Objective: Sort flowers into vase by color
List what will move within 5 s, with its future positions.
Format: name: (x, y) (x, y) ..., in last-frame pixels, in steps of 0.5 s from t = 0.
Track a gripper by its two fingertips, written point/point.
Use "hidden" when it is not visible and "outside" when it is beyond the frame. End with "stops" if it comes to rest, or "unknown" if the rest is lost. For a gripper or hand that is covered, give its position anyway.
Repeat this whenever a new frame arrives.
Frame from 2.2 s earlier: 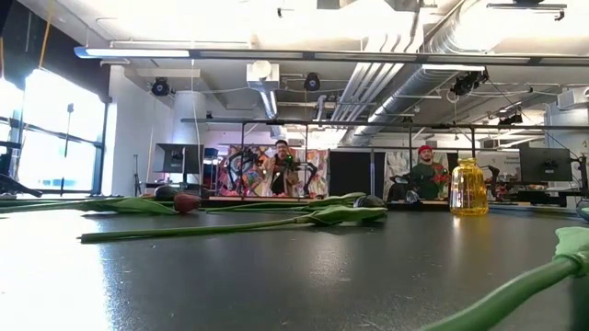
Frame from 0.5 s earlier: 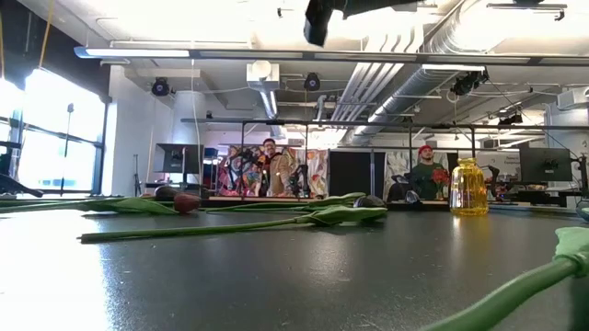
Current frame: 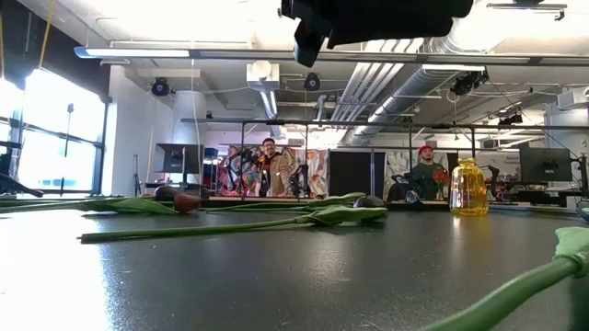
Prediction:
left gripper: (469, 6)/(449, 28) (467, 11)/(446, 32) (467, 9)/(447, 30) (464, 16)/(444, 37) (465, 14)/(444, 36) (430, 58)/(411, 73) (394, 75)/(377, 85) (360, 81)/(346, 88) (356, 110)/(345, 114) (351, 97)/(342, 100) outside

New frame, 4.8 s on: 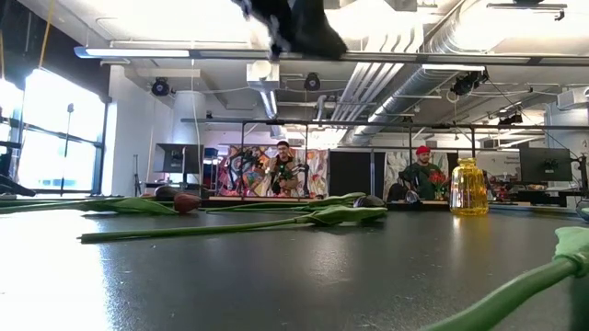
left gripper: (345, 52)/(337, 58) outside outside outside (274, 1)/(269, 12) (302, 94)/(293, 100) (292, 144)/(284, 148) (286, 185)/(278, 187) (285, 205)/(277, 207) (283, 213)/(278, 213) (284, 213)/(279, 212)

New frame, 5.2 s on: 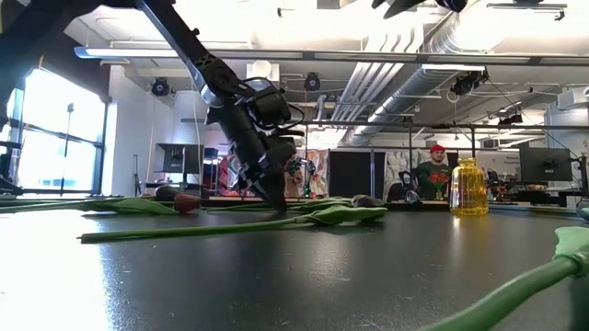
dark purple tulip: (311, 205) (327, 154) (327, 93) (324, 46) (317, 27) (316, 22) (324, 21) (365, 36) (407, 51) (451, 69) (458, 83)
left gripper: (284, 212)/(280, 211) (303, 158)/(298, 158) (309, 102)/(305, 105) (320, 52)/(316, 56) (331, 23)/(328, 26) (334, 10)/(331, 13) (336, 6)/(332, 9) (333, 37)/(329, 45) (330, 67)/(325, 81) (329, 69)/(325, 82) (325, 77)/(319, 87)
right gripper: (373, 7)/(384, 18) (389, 20)/(400, 31) (374, 28)/(383, 39) (365, 36)/(375, 47) (366, 40)/(377, 52) outside outside outside (404, 48)/(408, 51) (447, 56)/(452, 58) (456, 67)/(460, 68)

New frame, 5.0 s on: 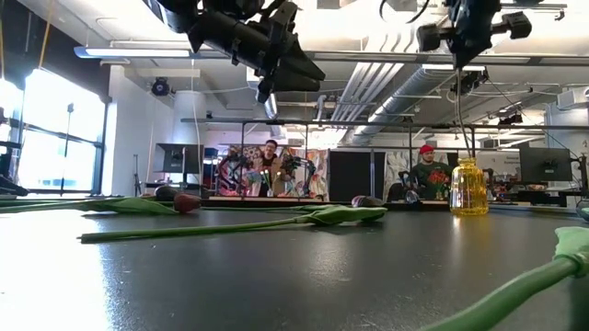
dark purple tulip: (458, 83) (461, 109) (430, 131) stops
dark purple tulip: (99, 200) (99, 200) (99, 200) (99, 200) (99, 200) (99, 201) (138, 198) (207, 167) (308, 99) (339, 55) (353, 66)
red tulip: (112, 206) (112, 206) (112, 206) (112, 206) (112, 206) (112, 207) (137, 209) (144, 209) stops
left gripper: (325, 77)/(319, 87) (322, 84)/(316, 94) (294, 117)/(286, 126) (193, 167)/(186, 162) (161, 193)/(152, 191) (155, 202)/(149, 200) (195, 192)/(189, 190) (269, 133)/(264, 135) (330, 51)/(326, 55) (347, 5)/(343, 11) (348, 0)/(344, 4)
right gripper: (456, 67)/(460, 68) (457, 95)/(463, 95) (439, 96)/(458, 99) (407, 29)/(421, 42) (400, 22)/(412, 38) (399, 20)/(410, 37) (407, 36)/(422, 49) (400, 19)/(415, 34) (431, 2)/(445, 0) outside outside

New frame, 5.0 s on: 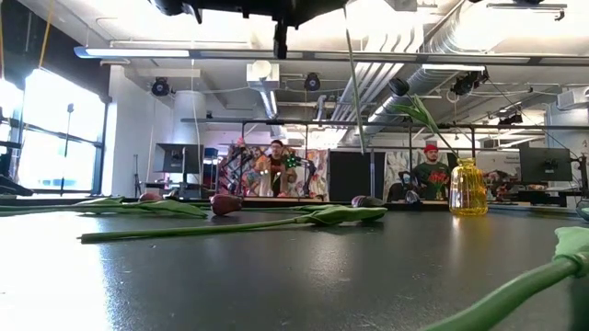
dark purple tulip: (353, 66) (381, 68) (412, 68) (426, 68) (417, 68) (405, 68) (428, 64) (467, 60) (463, 70) (459, 84) (456, 102)
left gripper: (348, 0)/(344, 4) (351, 0)/(347, 1) (376, 0)/(373, 0) (399, 0)/(395, 0) (396, 0)/(392, 0) (387, 0)/(384, 0) (385, 0)/(382, 0) (376, 58)/(374, 70) (375, 61)/(372, 73) (371, 72)/(368, 82) (367, 85)/(363, 95)
right gripper: outside (486, 7)/(491, 12) (486, 7)/(488, 14) (486, 7)/(486, 17) outside (385, 0)/(390, 14) (392, 17)/(395, 22) (452, 19)/(456, 22) (453, 33)/(458, 35) (451, 48)/(456, 49) (445, 59)/(451, 60)

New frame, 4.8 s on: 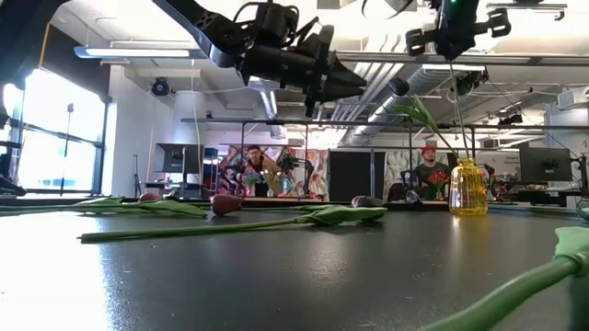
dark purple tulip: (456, 97) (455, 110) (454, 123) (454, 131) stops
tulip with broad green leaves: (265, 222) (265, 222) (265, 222) (265, 222) (265, 222) (265, 222) (265, 222) (272, 210) (302, 141) (334, 43) (341, 7)
left gripper: (366, 84)/(363, 93) (368, 87)/(364, 97) (371, 91)/(365, 101) (371, 103)/(364, 114) (369, 135)/(357, 145) (370, 196)/(353, 200) (364, 207)/(353, 209) (357, 196)/(350, 197) (353, 119)/(347, 122) (354, 26)/(350, 29) (352, 0)/(348, 0)
right gripper: (447, 59)/(452, 60) (442, 58)/(450, 60) (437, 58)/(448, 60) (428, 48)/(440, 54) (416, 24)/(423, 36) (413, 4)/(419, 19) (417, 6)/(423, 21) (416, 4)/(422, 17) (406, 1)/(414, 13) (386, 2)/(393, 15) (367, 0)/(371, 9)

